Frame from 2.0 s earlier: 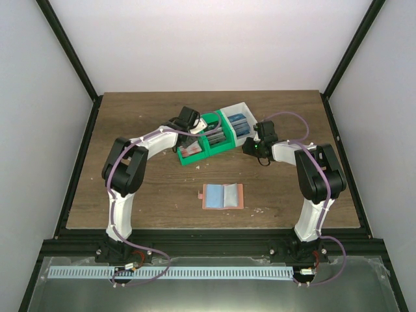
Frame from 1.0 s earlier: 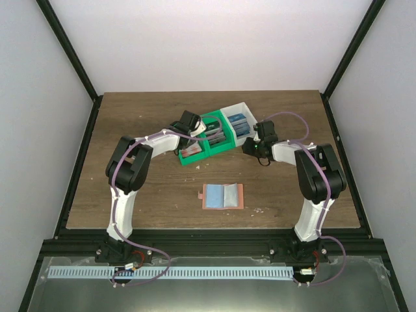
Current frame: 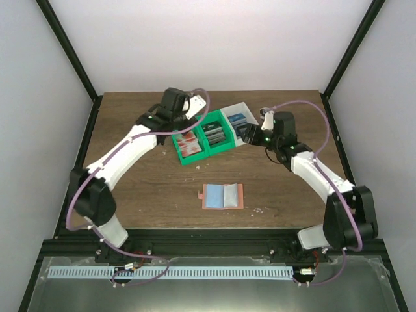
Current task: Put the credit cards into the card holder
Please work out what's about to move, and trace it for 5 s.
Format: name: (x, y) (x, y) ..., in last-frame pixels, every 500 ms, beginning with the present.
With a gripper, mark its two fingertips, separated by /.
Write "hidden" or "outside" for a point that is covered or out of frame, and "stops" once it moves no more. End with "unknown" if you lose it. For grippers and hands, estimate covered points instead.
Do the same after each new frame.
red credit card: hidden (218, 123) (227, 138) (232, 160) (232, 187) (228, 193) (225, 192) (225, 193) (222, 194) (219, 196) (218, 197)
robot's left gripper: (190, 114)/(190, 114) (216, 125)/(216, 125) (231, 148)/(231, 148) (227, 152)/(229, 151) (207, 191)/(214, 190) (208, 197)/(211, 196) (204, 198)/(208, 198) stops
robot's right gripper: (238, 128)/(249, 130) (237, 140)/(243, 132) (232, 148)/(233, 145) (233, 152)/(233, 152) (233, 190)/(233, 190) (229, 194)/(229, 194) (226, 193)/(226, 193) (226, 194)/(226, 194) (224, 194)/(224, 194) (220, 198)/(220, 198) (215, 197)/(221, 199)

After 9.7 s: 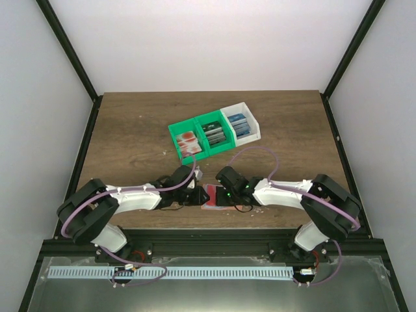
red credit card: (213, 196) (213, 196) (213, 196) (213, 195) (215, 193) (224, 193) (229, 196) stops
robot's left gripper: (205, 199)/(210, 199) (206, 200)/(210, 199) (205, 199)/(207, 199) (208, 199)/(210, 199) (213, 201)/(216, 201) (225, 203)/(229, 203) (226, 201)/(232, 203) (205, 155)/(220, 159) (216, 128)/(229, 135) (216, 124)/(222, 129) (207, 123)/(213, 128)
robot's right gripper: (218, 199)/(219, 199) (218, 199)/(218, 199) (218, 199)/(218, 199) (218, 199)/(218, 199) (221, 196)/(223, 197) (232, 182)/(237, 183) (234, 183)/(240, 184) (229, 157)/(241, 159) (235, 153)/(247, 156) (234, 159)/(245, 162) (235, 161)/(246, 164)

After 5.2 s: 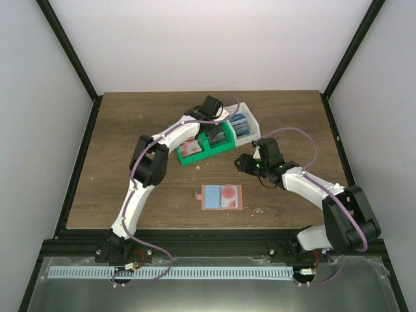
black credit card: hidden hidden hidden hidden hidden hidden hidden (221, 123) (223, 144) (225, 164) (227, 187)
robot's left gripper: (209, 124)/(213, 128) (211, 124)/(213, 126) (210, 121)/(212, 122) (208, 117)/(209, 118) (206, 118)/(206, 119) (209, 115)/(209, 115) (214, 100)/(214, 100) (217, 121)/(217, 121) (217, 133)/(217, 133) (202, 156)/(208, 154) (206, 195)/(211, 195)
robot's right gripper: (235, 162)/(246, 165) (236, 162)/(246, 165) (236, 162)/(246, 165) (236, 162)/(246, 165) (236, 162)/(246, 165) (236, 159)/(247, 162) (233, 149)/(243, 151) (227, 136)/(231, 135) (226, 139)/(226, 139) (228, 163)/(228, 163) (230, 191)/(230, 191)

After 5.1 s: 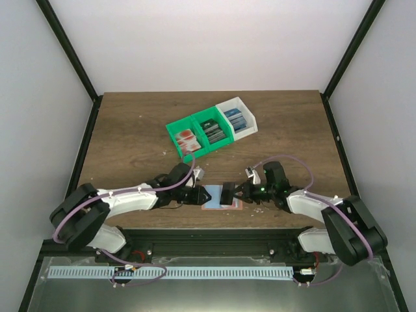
black credit card: (228, 194) (226, 194) (223, 196) (219, 197) (216, 197) stops
robot's left gripper: (206, 198)/(211, 198) (204, 199)/(206, 199) (205, 199)/(206, 199) (205, 199)/(206, 199) (205, 199)/(206, 199) (205, 199)/(206, 199) (204, 199)/(206, 199) (200, 195)/(207, 196) (196, 176)/(213, 179) (202, 140)/(220, 149) (190, 133)/(200, 141)
robot's right gripper: (230, 193)/(230, 193) (229, 193)/(229, 194) (226, 196)/(226, 196) (221, 197)/(221, 197) (218, 196)/(218, 197) (217, 196)/(217, 196) (214, 195)/(216, 196) (218, 179)/(228, 182) (229, 166)/(243, 168) (233, 167)/(247, 170) (229, 172)/(242, 175)

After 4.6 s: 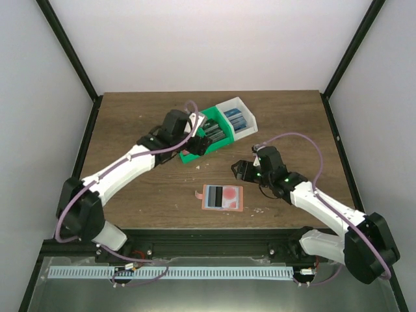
robot's left gripper: (196, 133)/(211, 141) (189, 130)/(198, 139) (181, 130)/(190, 139) (182, 130)/(189, 137) (183, 130)/(189, 136) (183, 131)/(186, 135) (183, 125)/(185, 126) (183, 128)/(187, 131) (183, 131)/(186, 134) (181, 131)/(183, 133) (181, 130)/(183, 132)
robot's right gripper: (232, 167)/(246, 170) (227, 173)/(241, 176) (225, 175)/(238, 178) (223, 175)/(236, 178) (221, 175)/(233, 179) stops

